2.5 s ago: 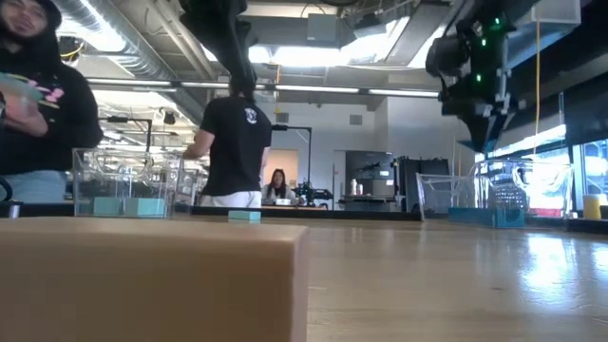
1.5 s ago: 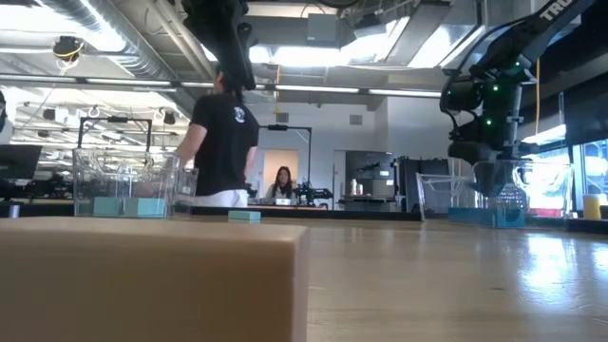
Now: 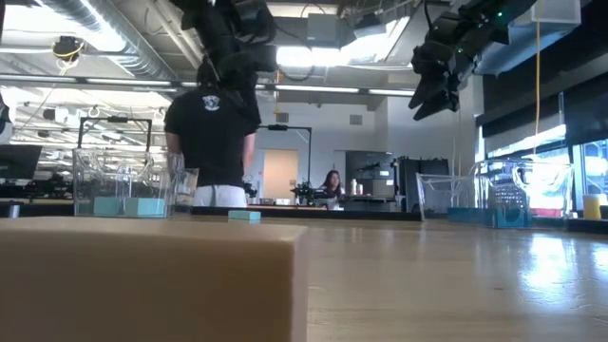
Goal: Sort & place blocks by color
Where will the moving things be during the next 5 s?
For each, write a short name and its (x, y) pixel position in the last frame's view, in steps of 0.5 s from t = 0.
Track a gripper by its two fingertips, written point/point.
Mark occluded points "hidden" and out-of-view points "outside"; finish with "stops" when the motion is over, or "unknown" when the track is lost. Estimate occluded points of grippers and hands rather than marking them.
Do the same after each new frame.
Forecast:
mint green block: (244, 217) (244, 217) (244, 217) (244, 217) (244, 217) (240, 217) (239, 217) (237, 217) (230, 212) (200, 191) (170, 169)
robot's left gripper: (258, 126)/(259, 123) (259, 173)/(257, 174) (264, 174)/(263, 175) (263, 172)/(263, 170) (259, 188)/(254, 189) (251, 213)/(243, 216) (248, 217)/(240, 221) (247, 219)/(241, 222) (248, 211)/(246, 212) (248, 141)/(250, 141) (201, 122)/(206, 122)

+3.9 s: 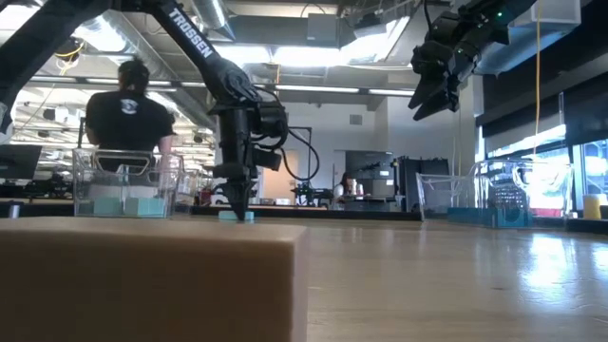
mint green block: (236, 217) (206, 195) (176, 173) (151, 161) (148, 188) (146, 202) stops
robot's left gripper: (246, 217)/(244, 218) (254, 156)/(256, 155) (209, 117)/(214, 117) (148, 172)/(154, 173) (151, 186)/(159, 187) (152, 184)/(162, 184) (200, 126)/(205, 119) (206, 81)/(202, 66) (167, 54)/(150, 32) outside outside
robot's right gripper: (409, 109)/(414, 120) (409, 109)/(414, 120) (409, 109)/(414, 120) (409, 109)/(414, 120) (409, 109)/(414, 120) (409, 109)/(414, 120) (405, 107)/(409, 117) (414, 72)/(406, 92) (431, 33)/(401, 54) outside/(346, 8) outside/(271, 58)

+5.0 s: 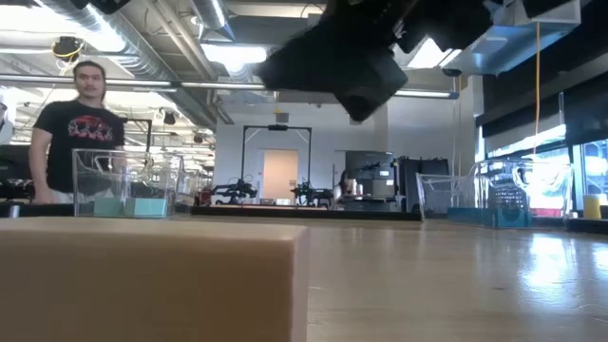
tan block: (148, 282) (148, 282) (148, 282) (148, 282) (114, 272) (136, 150) (148, 77) (154, 36) (155, 13) (152, 4) (151, 3)
robot's left gripper: outside (74, 3)/outside (77, 6)/outside (78, 6)/outside (82, 9)/outside (78, 12)/outside (121, 28)/(113, 4) (132, 8)/outside (119, 8)/outside (128, 5)/outside (142, 5)/outside
robot's right gripper: outside/(271, 58) (237, 66)/(216, 160) (168, 287)/(174, 273) (199, 309)/(204, 283) (197, 281)/(198, 268) (177, 175)/(184, 175) (165, 59)/(175, 58) (184, 54)/(192, 49) (168, 19)/(179, 15) (167, 14)/(179, 10) (167, 13)/(178, 10)

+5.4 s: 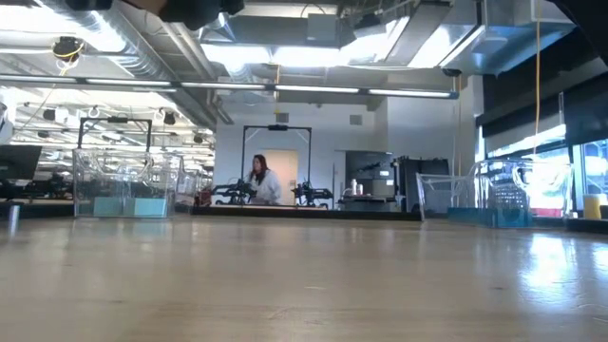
tan block: (151, 3) (151, 3) hidden (63, 11) hidden hidden hidden hidden hidden hidden hidden
robot's left gripper: (146, 6)/outside (145, 5)/outside (118, 2)/outside (56, 11)/outside outside outside outside outside outside outside (22, 31)/outside
robot's right gripper: (168, 15)/(179, 11) (166, 15)/(180, 11) outside outside outside outside outside outside outside outside outside

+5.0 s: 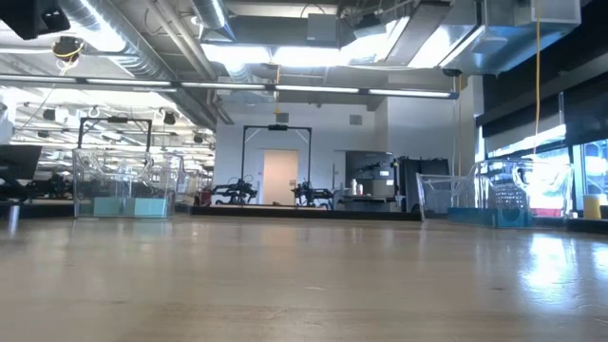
tan block: hidden hidden hidden hidden hidden hidden hidden hidden hidden (416, 191) (331, 121)
robot's left gripper: (22, 31)/outside (54, 44)/(35, 13) (64, 49)/(50, 20) (67, 50)/(53, 22) (67, 50)/(53, 22) (68, 50)/(52, 22) (68, 50)/(52, 23) (68, 50)/(52, 22) (69, 38)/(70, 6) (72, 37)/(85, 7) (136, 56)/(147, 35)
robot's right gripper: outside outside outside outside outside outside outside outside outside (417, 192)/(426, 197) (309, 109)/(317, 113)

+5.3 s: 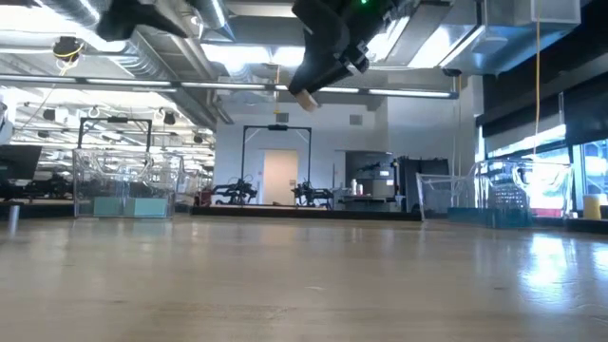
tan block: (300, 93) (295, 85) (294, 83) (289, 78) (282, 79) (270, 87) (218, 80) (108, 53) hidden hidden hidden
robot's left gripper: (187, 34)/(199, 9) (262, 47)/(272, 25) (269, 71)/(281, 52) (284, 82)/(295, 61) (285, 79)/(291, 69) (282, 83)/(284, 79) (252, 79)/(254, 76) (148, 56)/(147, 50) outside outside outside
robot's right gripper: (293, 93)/(301, 95) (288, 85)/(295, 86) (288, 84)/(295, 85) (282, 77)/(289, 78) (281, 76)/(288, 77) (280, 76)/(286, 78) (277, 56)/(283, 61) (282, 10)/(286, 15) (284, 11)/(284, 11) (287, 14)/(287, 15) (296, 24)/(296, 24)

